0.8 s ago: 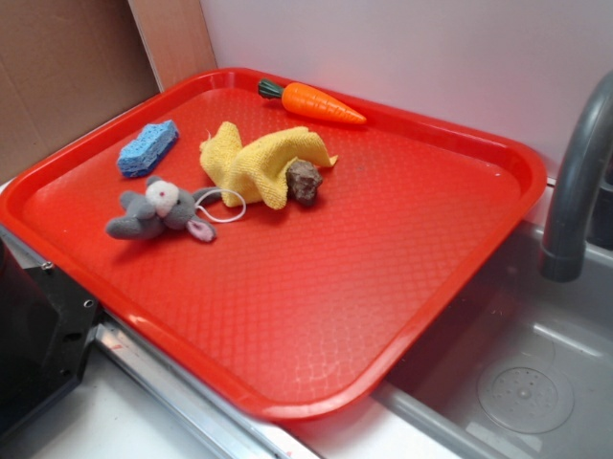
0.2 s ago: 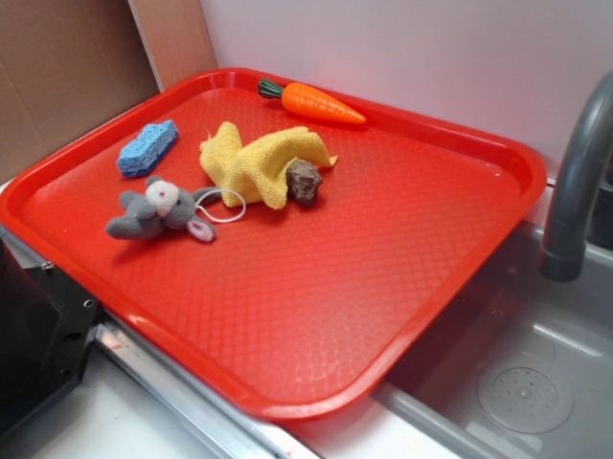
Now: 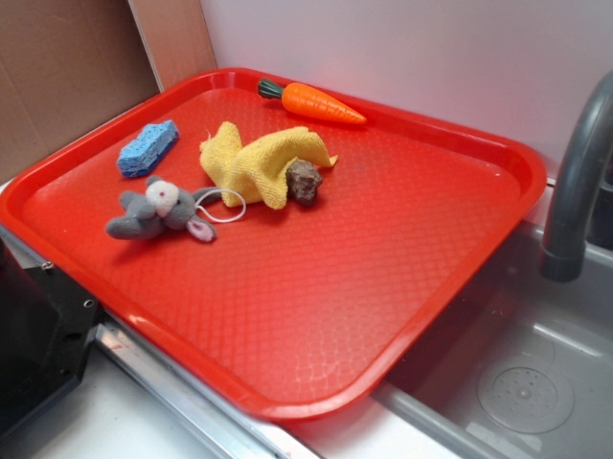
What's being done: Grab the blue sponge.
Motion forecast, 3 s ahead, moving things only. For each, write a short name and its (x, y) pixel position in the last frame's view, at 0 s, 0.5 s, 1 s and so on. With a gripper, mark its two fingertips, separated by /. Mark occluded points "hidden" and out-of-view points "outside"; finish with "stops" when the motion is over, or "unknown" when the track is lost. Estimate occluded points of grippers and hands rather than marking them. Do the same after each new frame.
blue sponge: (147, 149) (147, 149) (147, 149) (146, 150) (145, 150) (144, 128) (146, 79)
robot's right gripper: outside (13, 33)/(90, 2) (70, 74)/(139, 54) (106, 125)/(167, 113) (130, 153)/(180, 143) (131, 147)/(170, 141) (143, 81)/(189, 74)

